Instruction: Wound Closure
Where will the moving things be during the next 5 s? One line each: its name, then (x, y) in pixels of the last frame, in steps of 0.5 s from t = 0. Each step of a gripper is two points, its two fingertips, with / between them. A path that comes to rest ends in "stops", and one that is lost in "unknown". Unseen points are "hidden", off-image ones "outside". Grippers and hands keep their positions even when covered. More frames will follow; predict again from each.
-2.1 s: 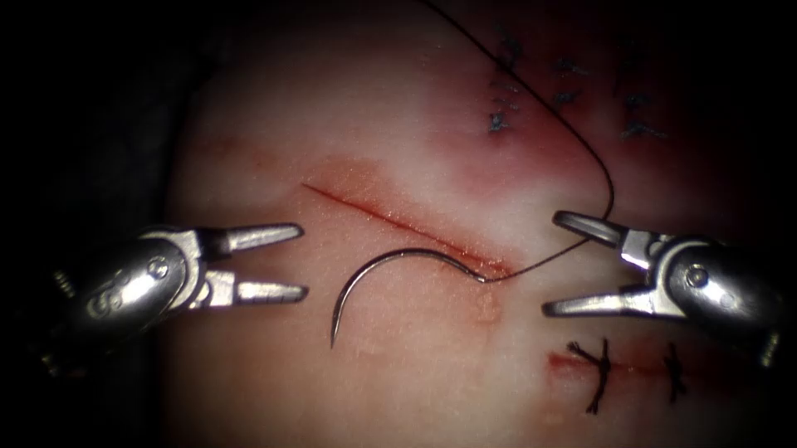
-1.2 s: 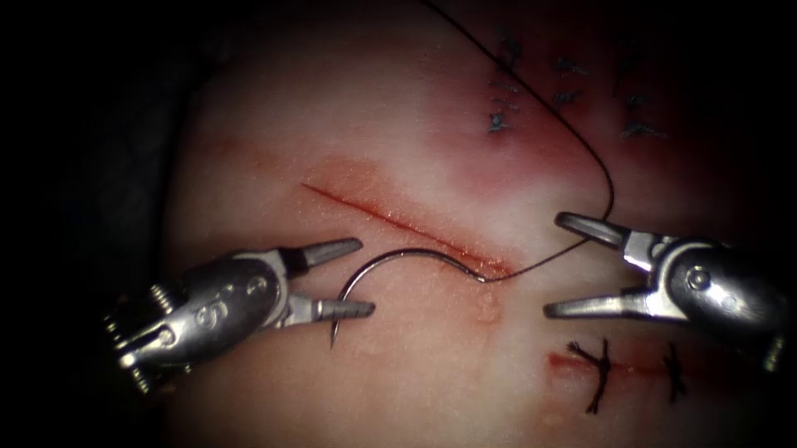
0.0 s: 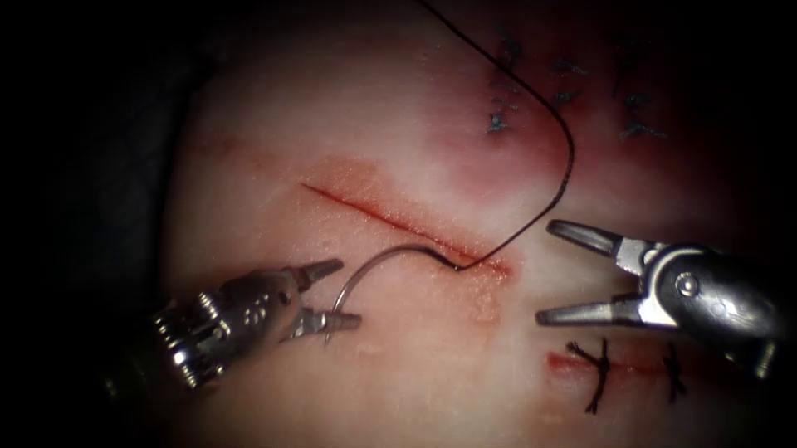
curved suture needle: (381, 271) (371, 271) (361, 270) (360, 217) (370, 170) (362, 148) (359, 158) (351, 162) (359, 145) (366, 128) (358, 116)
black suture thread: (560, 126) (550, 141) (539, 156) (513, 117) (474, 81) (417, 67) (410, 75) (392, 75) (373, 61) (354, 47) (312, 53)
left gripper: (342, 264)/(360, 321) (334, 263)/(345, 299) (326, 263)/(330, 277) (330, 216)/(336, 232) (348, 173)/(356, 192) (347, 156)/(356, 175) (343, 166)/(353, 186) (341, 167)/(351, 185) (295, 175)/(313, 219) (249, 183)/(274, 253) (275, 201)/(292, 250)
right gripper: (549, 225)/(537, 317) (557, 229)/(545, 324) (565, 233)/(553, 330) (549, 204)/(526, 300) (493, 154)/(452, 242) (431, 113)/(372, 193) (392, 93)/(336, 160) (362, 109)/(344, 133) (371, 85)/(354, 108) (380, 60)/(365, 83) (364, 56)/(352, 78)

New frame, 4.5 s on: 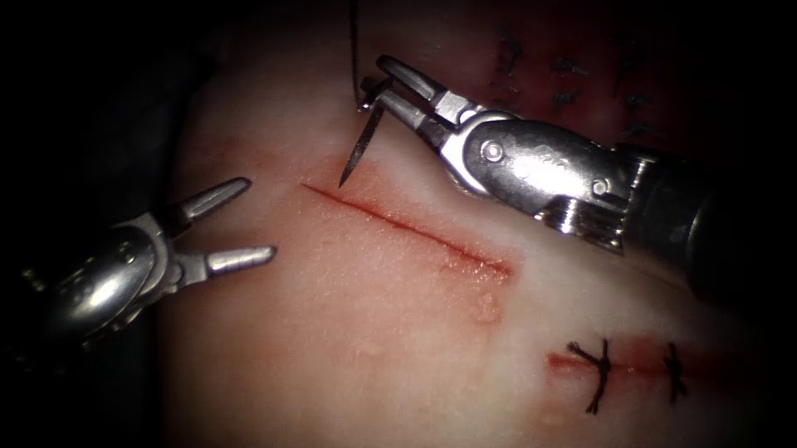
curved suture needle: (366, 128) (358, 116) (350, 104) (342, 99) (332, 121) (322, 143) (320, 163) (323, 183) (331, 198) (348, 206) (355, 210)
black suture thread: (354, 47) (312, 53) (270, 59) (231, 69) (205, 99) (179, 128) (165, 144) (160, 151) (171, 157) (205, 159) (222, 160)
left gripper: (249, 183)/(274, 253) (275, 201)/(292, 250) (302, 218)/(310, 246) (321, 233)/(324, 244) (316, 236)/(318, 247) (310, 238)/(312, 249) (303, 238)/(306, 249) (296, 237)/(298, 248) stops
right gripper: (380, 60)/(365, 83) (364, 56)/(352, 78) (349, 52)/(338, 74) (334, 53)/(326, 74) (325, 77)/(318, 98) (316, 101)/(311, 121) (315, 122)/(310, 142) (319, 142)/(313, 161) (328, 157)/(322, 175) (346, 165)/(339, 184) (354, 169)/(347, 188)

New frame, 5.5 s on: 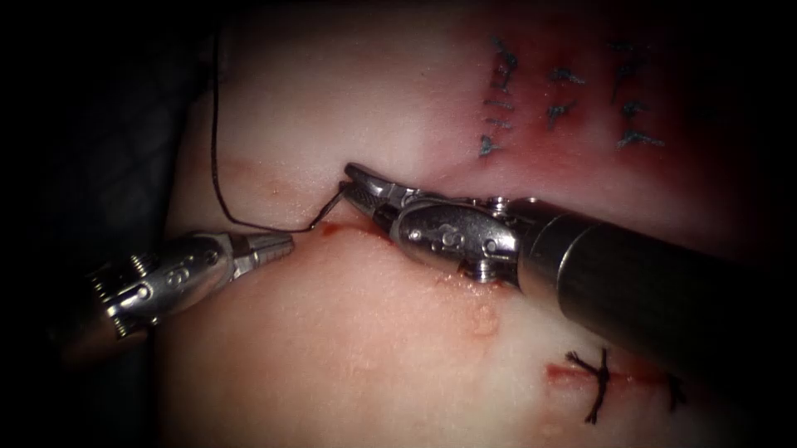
curved suture needle: (349, 208) (346, 215) (342, 218) (341, 222) (359, 215) (371, 198) (373, 166) (374, 139) (374, 113) (361, 125) (355, 137)
black suture thread: (214, 159) (211, 163) (210, 164) (213, 165) (249, 147) (274, 127) (281, 101) (304, 73) (330, 45) (334, 37) (340, 35)
left gripper: (291, 236)/(294, 248) (291, 236)/(294, 248) (292, 237)/(294, 248) (298, 241)/(301, 252) (326, 258)/(328, 270) (344, 264)/(346, 276) (348, 256)/(349, 267) (345, 254)/(347, 265) (341, 254)/(342, 265) (331, 254)/(332, 266) (325, 254)/(326, 266)
right gripper: (347, 167)/(341, 187) (346, 175)/(339, 194) (342, 181)/(336, 198) (341, 186)/(335, 204) (357, 178)/(351, 198) (367, 159)/(362, 180) (368, 125)/(363, 145) (370, 102)/(364, 121) (372, 82)/(365, 100) (358, 84)/(348, 100) (352, 92)/(341, 106)

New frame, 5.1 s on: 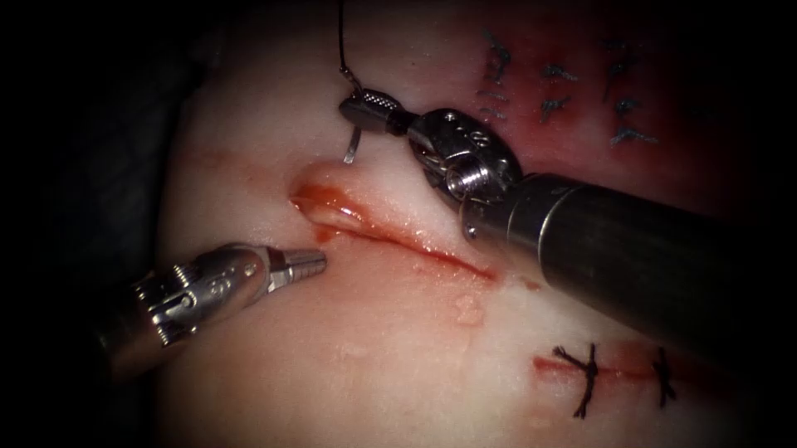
curved suture needle: (354, 139) (340, 152) (330, 167) (323, 185) (318, 200) (321, 206) (325, 199) (329, 189) (328, 179) (322, 190) (312, 214)
black suture thread: (341, 35) (326, 40) (315, 46) (308, 56) (304, 62) (247, 82) (246, 80) (263, 70) (306, 53) (330, 56) (335, 55)
left gripper: (324, 254)/(325, 266) (318, 255)/(320, 268) (311, 257)/(312, 269) (305, 257)/(306, 270) (304, 256)/(305, 269) (303, 252)/(304, 265) (302, 251)/(303, 264) (300, 251)/(302, 264) (299, 252)/(300, 264) (289, 252)/(290, 265) (278, 252)/(279, 264)
right gripper: (351, 93)/(340, 107) (336, 104)/(324, 118) (325, 120)/(313, 133) (319, 141)/(307, 155) (314, 159)/(302, 173) (316, 158)/(290, 181) (313, 132)/(288, 172) (310, 102)/(288, 159) (307, 109)/(300, 128) (313, 119)/(303, 135) (307, 143)/(296, 159)

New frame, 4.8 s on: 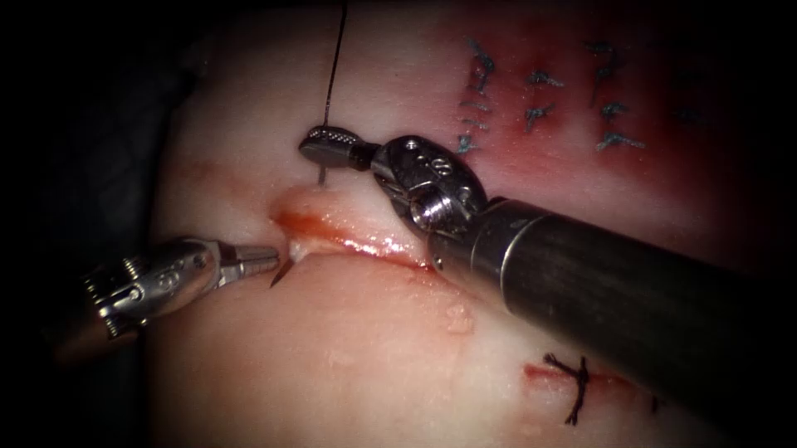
curved suture needle: (316, 202) (305, 233) (326, 212) (331, 208) (333, 208) (335, 208) (324, 226) (312, 245) (276, 271) (282, 201) (321, 174)
black suture thread: (336, 62) (334, 45) (349, 39) (354, 39) (355, 42) (356, 45) (353, 53) (350, 61) (340, 80) (341, 105) (349, 115)
left gripper: (276, 251)/(278, 264) (280, 253)/(281, 265) (278, 234)/(279, 247) (295, 230)/(296, 254) (316, 229)/(317, 267) (337, 229)/(337, 280) (315, 244)/(312, 282) (293, 259)/(287, 284) (252, 277)/(243, 296) (241, 223)/(233, 247) (283, 211)/(278, 236)
right gripper: (309, 132)/(299, 147) (304, 161)/(293, 177) (358, 137)/(348, 166) (378, 134)/(367, 172) (389, 137)/(377, 182) (400, 139)/(387, 192) (400, 150)/(390, 205) (401, 161)/(393, 219) (401, 167)/(395, 224) (403, 172)/(396, 228) (407, 163)/(397, 209)

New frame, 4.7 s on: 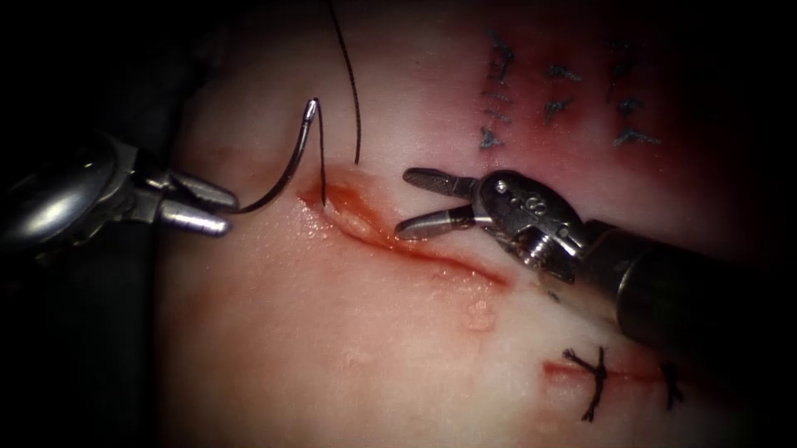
curved suture needle: (284, 173) (346, 175) (408, 177) (413, 182) (414, 180) (418, 178) (418, 177) (405, 181) (408, 186) (400, 198) (384, 194)
black suture thread: (341, 116) (354, 115) (367, 115) (370, 117) (370, 117) (372, 115) (372, 113) (366, 113) (366, 114) (359, 116) (347, 119)
left gripper: (237, 202)/(229, 228) (314, 217)/(311, 241) (392, 231)/(392, 254) (396, 235)/(396, 256) (396, 233)/(397, 254) (332, 234)/(332, 251) (276, 233)/(274, 246) (314, 222)/(312, 232) (340, 210)/(337, 221) (343, 208)/(339, 219) (337, 223)/(330, 231)
right gripper: (403, 174)/(396, 230) (409, 155)/(398, 194) (415, 136)/(400, 158) (413, 146)/(391, 164) (393, 145)/(382, 154) (395, 137)/(386, 145) (397, 130)/(389, 139) (384, 135)/(376, 144) (387, 138)/(378, 148) (382, 143)/(373, 155) (366, 133)/(356, 148)

